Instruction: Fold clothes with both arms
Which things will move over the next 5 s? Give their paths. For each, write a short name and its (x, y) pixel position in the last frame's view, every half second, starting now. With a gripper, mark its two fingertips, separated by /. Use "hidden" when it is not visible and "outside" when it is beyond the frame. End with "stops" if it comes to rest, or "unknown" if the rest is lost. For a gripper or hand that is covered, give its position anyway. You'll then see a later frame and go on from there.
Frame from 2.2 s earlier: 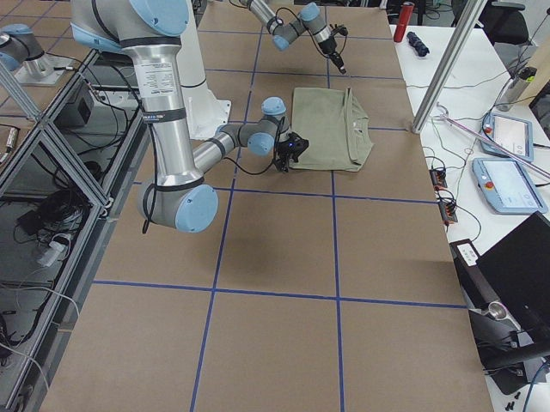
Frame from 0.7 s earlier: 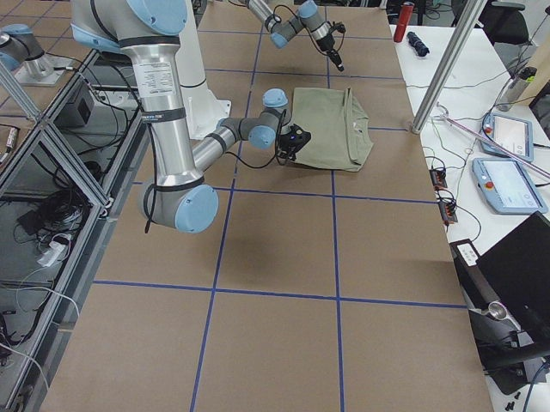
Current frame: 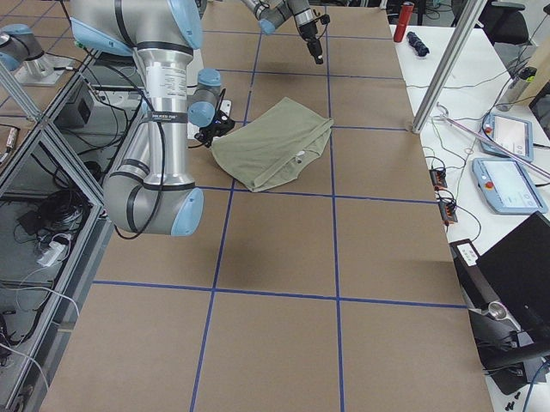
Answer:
olive green shirt: (272, 144) (272, 145) (272, 145) (272, 145) (272, 144) (275, 142) (294, 132) (303, 129) (310, 127) (317, 125) (317, 125)
robot's left gripper: (322, 64)/(324, 65) (303, 75)/(307, 75) (283, 91)/(288, 92) (280, 100)/(284, 102) (283, 101)/(287, 103) (290, 99)/(291, 99) (320, 90)/(320, 90) (362, 90)/(363, 90) (360, 87)/(362, 87) (342, 77)/(345, 78) (338, 76)/(342, 77)
robot's right gripper: (217, 147)/(217, 147) (204, 143)/(194, 149) (248, 126)/(231, 137) (281, 126)/(266, 139) (284, 129)/(270, 143) (285, 130)/(271, 144) (286, 131)/(271, 144) (287, 130)/(272, 144) (286, 127)/(273, 140) (269, 130)/(262, 144) (260, 131)/(260, 143)

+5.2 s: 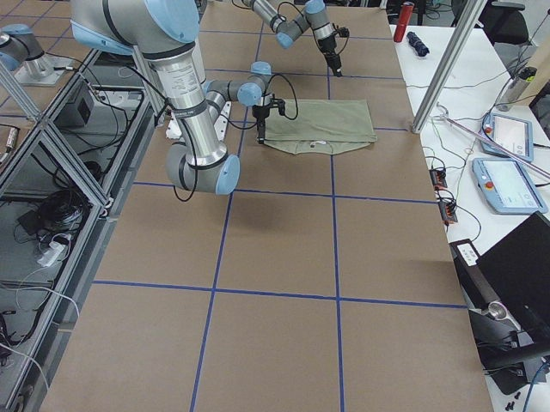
robot's left gripper: (337, 76)/(341, 77) (336, 76)/(339, 77) (336, 75)/(339, 76) (335, 72)/(338, 73) (335, 71)/(338, 72) (332, 69)/(335, 69) (330, 67)/(333, 68) stops
robot's right gripper: (260, 132)/(261, 143) (262, 134)/(264, 144) (263, 141)/(266, 151) (257, 153)/(260, 164) (272, 141)/(275, 153) (297, 136)/(300, 148) (314, 145)/(318, 157) (323, 154)/(328, 167) (317, 137)/(314, 151) (294, 128)/(282, 140) (279, 127)/(265, 139)

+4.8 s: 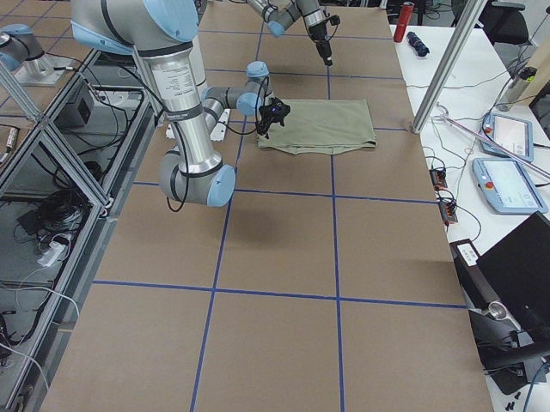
robot's left gripper: (328, 66)/(331, 66) (328, 66)/(331, 66) (328, 65)/(331, 66) (327, 64)/(330, 64) (326, 62)/(329, 63) (325, 62)/(328, 62) (318, 62)/(322, 61) (293, 78)/(298, 77) (273, 91)/(277, 92) (260, 98)/(264, 100) (259, 100)/(262, 101)
robot's right gripper: (284, 127)/(270, 138) (276, 128)/(262, 139) (272, 131)/(258, 142) (270, 133)/(255, 144) (267, 137)/(259, 143) (271, 138)/(270, 139) (273, 134)/(272, 135) stops

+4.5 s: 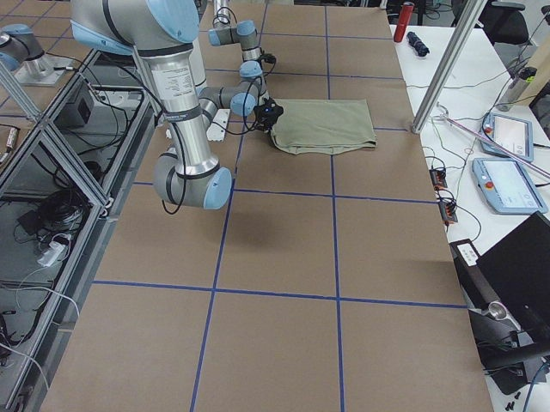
olive green shirt: (320, 125) (320, 125) (320, 125) (311, 125) (298, 125) (297, 125) (300, 126) (304, 127) (307, 126) stops
robot's left gripper: (261, 98)/(265, 99) (259, 100)/(262, 101) (260, 100)/(260, 100) (258, 93)/(258, 93) (241, 79)/(241, 79) (254, 71)/(255, 71) (287, 76)/(287, 76) (303, 81)/(303, 81) (324, 90)/(324, 90) (340, 87)/(343, 89) (343, 71)/(345, 73)
robot's right gripper: (271, 133)/(271, 134) (271, 133)/(271, 133) (271, 133)/(271, 133) (269, 130)/(268, 131) (246, 118)/(245, 119) (263, 108)/(262, 108) (296, 116)/(295, 117) (313, 120)/(312, 121) (327, 128)/(325, 128) (357, 131)/(348, 143) (361, 146)/(351, 163)

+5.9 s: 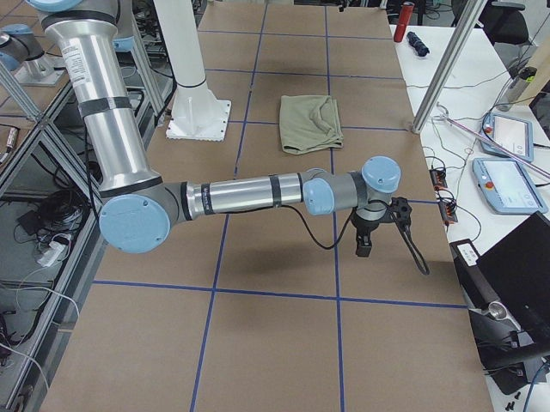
robot's left gripper: (344, 13)/(342, 17) outside/(338, 1) outside/(332, 1) outside/(331, 1) outside/(331, 1) outside/(332, 0) outside outside outside outside/(325, 2) outside/(326, 2)
robot's right gripper: (359, 222)/(360, 249) (344, 232)/(346, 260) (337, 233)/(341, 261) (337, 232)/(340, 259) (337, 232)/(340, 260) (336, 236)/(339, 263) (336, 240)/(339, 268) stops

